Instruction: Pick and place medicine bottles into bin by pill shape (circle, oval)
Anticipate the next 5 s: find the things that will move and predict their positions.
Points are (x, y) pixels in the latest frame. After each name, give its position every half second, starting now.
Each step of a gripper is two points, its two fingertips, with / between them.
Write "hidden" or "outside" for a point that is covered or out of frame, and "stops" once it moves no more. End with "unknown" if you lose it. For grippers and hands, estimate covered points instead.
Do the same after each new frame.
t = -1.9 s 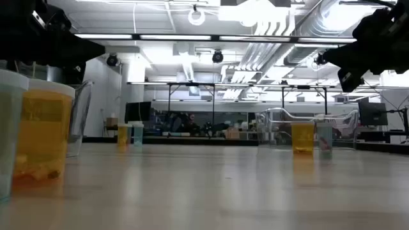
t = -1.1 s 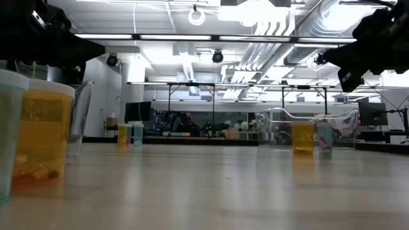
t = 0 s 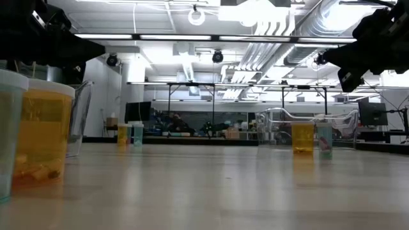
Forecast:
orange pill bottle: (122, 135) (122, 135) (122, 135) (122, 135) (122, 135) (122, 135) (122, 135) (122, 135) (122, 135) (122, 135) (117, 120)
robot's left gripper: (110, 51)/(110, 51) (104, 9)/(104, 9) (127, 32)/(136, 24) (114, 92)/(130, 89) (110, 116)/(127, 117) (114, 121)/(131, 122) (116, 121)/(130, 122) (116, 122)/(130, 122) (116, 126)/(130, 125) (118, 125)/(126, 125) (113, 115)/(120, 115)

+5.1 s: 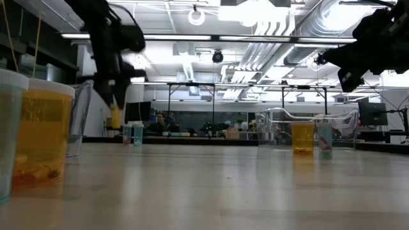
orange pill bottle: (116, 117) (144, 44) (157, 14) (157, 8) (157, 5) (158, 2) hidden hidden hidden hidden hidden
robot's left gripper: (114, 104)/(120, 103) (141, 20)/(143, 12) (153, 17)/(153, 7) (153, 11)/(152, 1) (153, 8)/outside (153, 2)/outside outside outside (1, 99)/outside (9, 113)/outside (16, 118)/outside
robot's right gripper: (322, 59)/(322, 59) (322, 59)/(322, 59) (322, 59)/(322, 59) (324, 11)/(324, 11) outside outside outside outside (257, 6)/(257, 6) (257, 10)/(257, 10) (257, 10)/(257, 10)

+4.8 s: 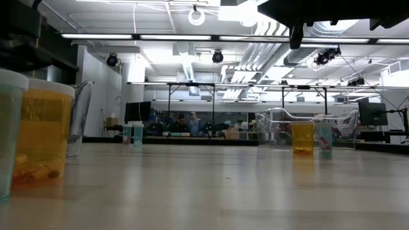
robot's left gripper: (14, 118)/outside (16, 118)/outside (17, 118)/outside (17, 75)/outside outside (147, 7)/outside (146, 6)/outside (149, 17)/(153, 6) (142, 82)/(150, 81) (139, 118)/(148, 119) (138, 118)/(147, 119)
robot's right gripper: (257, 10)/(257, 10) (257, 10)/(257, 10) (257, 10)/(257, 10) (257, 10)/(257, 10) (257, 8)/(257, 8) (257, 4)/(257, 4) outside outside (251, 3)/(251, 3) (251, 9)/(251, 9) (251, 9)/(251, 9)

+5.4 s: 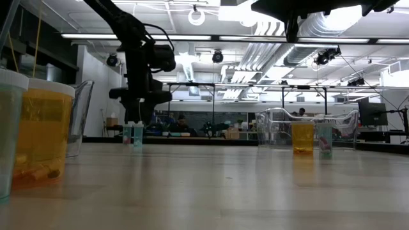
green pill bottle: (138, 135) (138, 135) (138, 135) (139, 135) (140, 130) (161, 76) (194, 9) (203, 1) hidden (11, 23) hidden
robot's left gripper: (136, 119)/(146, 121) (136, 121)/(145, 122) (134, 125)/(144, 127) (136, 127)/(146, 128) (139, 125)/(143, 125) (160, 73)/(165, 71) (188, 4)/outside outside outside (52, 30)/(35, 22) (36, 107)/(17, 109)
robot's right gripper: (251, 9)/(251, 9) (251, 9)/(251, 9) (251, 9)/(251, 9) (251, 9)/(251, 9) (251, 9)/(251, 9) (251, 9)/(251, 9) (252, 1)/(252, 1) outside outside (253, 6)/(253, 6) (253, 9)/(253, 9)

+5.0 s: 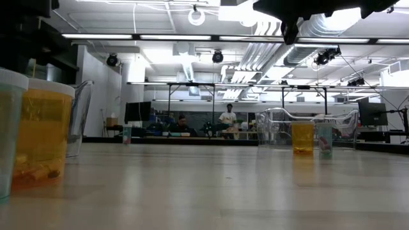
robot's left gripper: (36, 107)/(17, 109) (27, 121)/(7, 123) (32, 118)/(2, 120) (106, 4)/outside outside outside outside outside stops
robot's right gripper: (253, 9)/(253, 9) (253, 9)/(253, 9) (253, 9)/(253, 9) (253, 10)/(253, 10) (252, 11)/(252, 11) (252, 11)/(252, 11) (264, 45)/(270, 56) (281, 107)/(296, 110) (291, 117)/(308, 117) (289, 128)/(307, 127) (293, 129)/(306, 128)

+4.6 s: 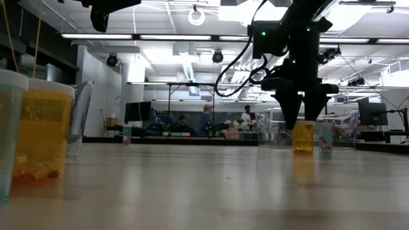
orange pill bottle: (303, 137) (303, 136) (270, 80) (237, 23) (249, 24) (299, 76) (311, 112) (311, 132) (311, 135) stops
robot's left gripper: outside (142, 1)/outside outside outside outside outside outside outside outside outside (155, 1)/outside
robot's right gripper: (289, 129)/(307, 128) (294, 127)/(306, 127) (252, 44)/(258, 55) (236, 0)/(239, 16) (249, 5)/(251, 19) (303, 73)/(312, 74) (304, 111)/(315, 110) (304, 127)/(316, 125) (301, 127)/(316, 125) (277, 74)/(288, 79) (267, 7)/(268, 28)

